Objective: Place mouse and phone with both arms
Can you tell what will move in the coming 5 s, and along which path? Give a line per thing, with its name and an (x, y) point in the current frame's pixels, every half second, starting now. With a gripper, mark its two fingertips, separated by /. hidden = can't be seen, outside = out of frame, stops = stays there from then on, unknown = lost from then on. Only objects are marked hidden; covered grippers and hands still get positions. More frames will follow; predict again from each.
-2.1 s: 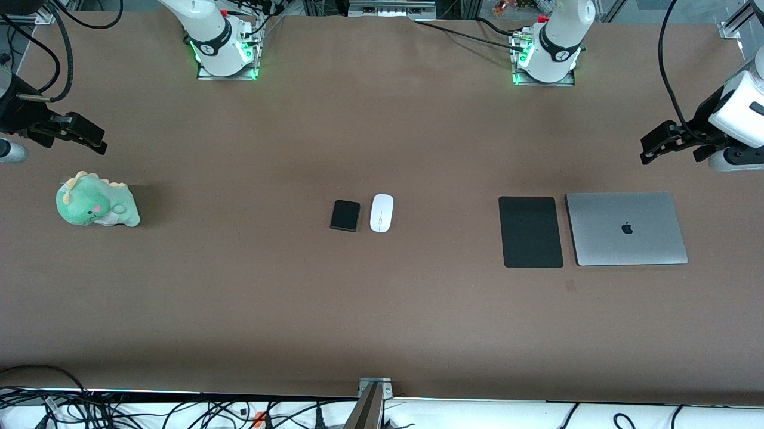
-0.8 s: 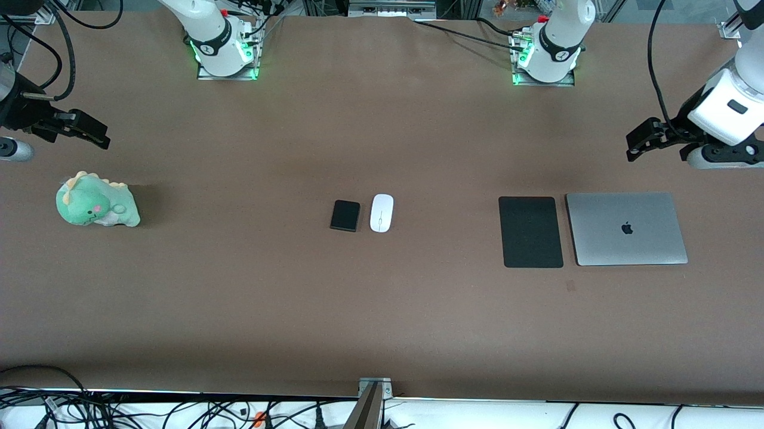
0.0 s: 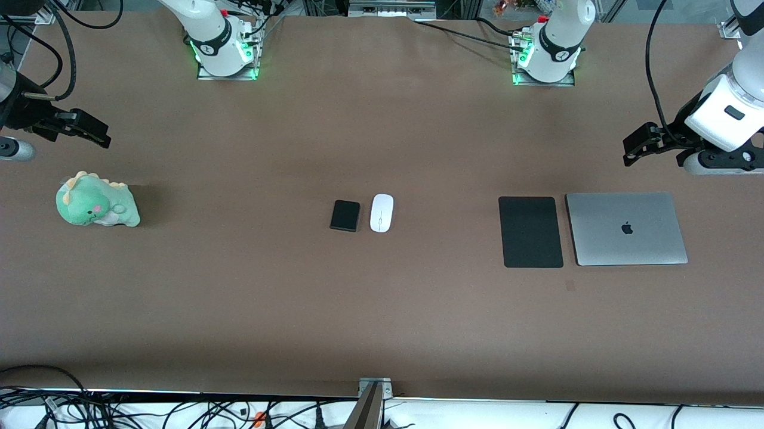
white computer mouse: (382, 212) (382, 212) (382, 212) (382, 212) (382, 212) (382, 212) (382, 212) (382, 212) (382, 212) (385, 216) (418, 242)
robot's left gripper: (627, 161)/(677, 161) (628, 160)/(677, 160) (625, 160)/(674, 160) (542, 169)/(586, 171) (436, 187)/(474, 186) (383, 192)/(416, 190) (369, 196)/(400, 195) (365, 199)/(395, 200) (368, 204)/(397, 205) (374, 208)/(394, 209) (402, 237)/(423, 236)
robot's right gripper: (58, 137)/(105, 144) (62, 138)/(109, 144) (85, 143)/(128, 148) (120, 161)/(159, 165) (142, 173)/(178, 178) (152, 178)/(187, 185) stops

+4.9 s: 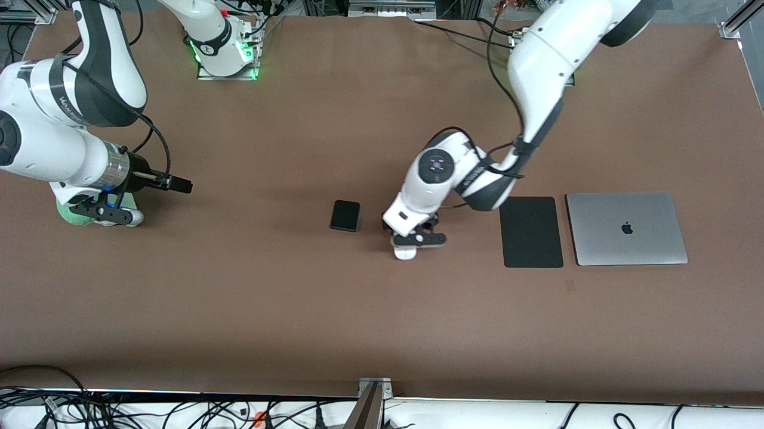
white computer mouse: (406, 240) (473, 253) (525, 241) (532, 239) stops
small black phone: (345, 216) (345, 216) (345, 216) (345, 216) (345, 216) (345, 216) (345, 216) (347, 216) (336, 219) (267, 227) (217, 215)
robot's left gripper: (393, 231)/(414, 231) (461, 243)/(482, 244) (514, 230)/(535, 232) (529, 229)/(549, 230) (528, 233)/(557, 234) (549, 235)/(586, 236) (586, 205)/(629, 202) (603, 159)/(653, 156) (637, 156)/(685, 153) (635, 154)/(684, 152) (648, 153)/(698, 151)
robot's right gripper: (153, 180)/(188, 188) (178, 184)/(212, 193) (249, 200)/(282, 207) (300, 208)/(331, 212) (318, 208)/(348, 210) (320, 216)/(351, 220) (328, 223)/(357, 227) (333, 224)/(358, 227) (322, 225)/(347, 228) (254, 240)/(282, 239) (200, 227)/(226, 225)

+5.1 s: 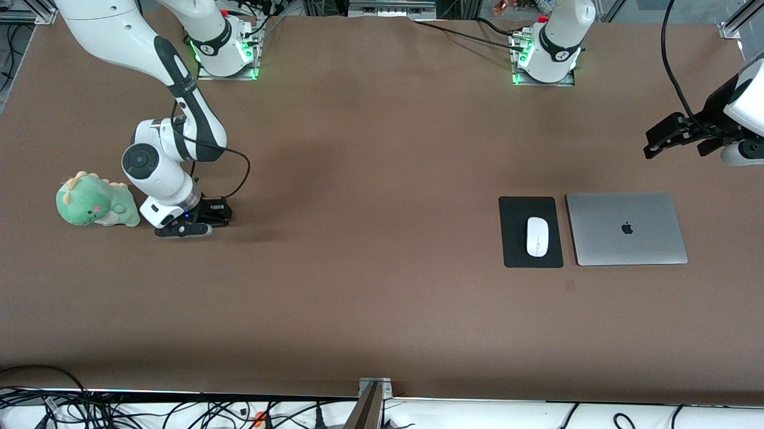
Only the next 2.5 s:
small black phone: (211, 213) (201, 211) (190, 208) (180, 206) stops
robot's right gripper: (199, 223)/(224, 222) (172, 215)/(197, 214) (169, 217)/(194, 214) (163, 216)/(193, 213) (136, 207)/(170, 203) (75, 171)/(118, 167)

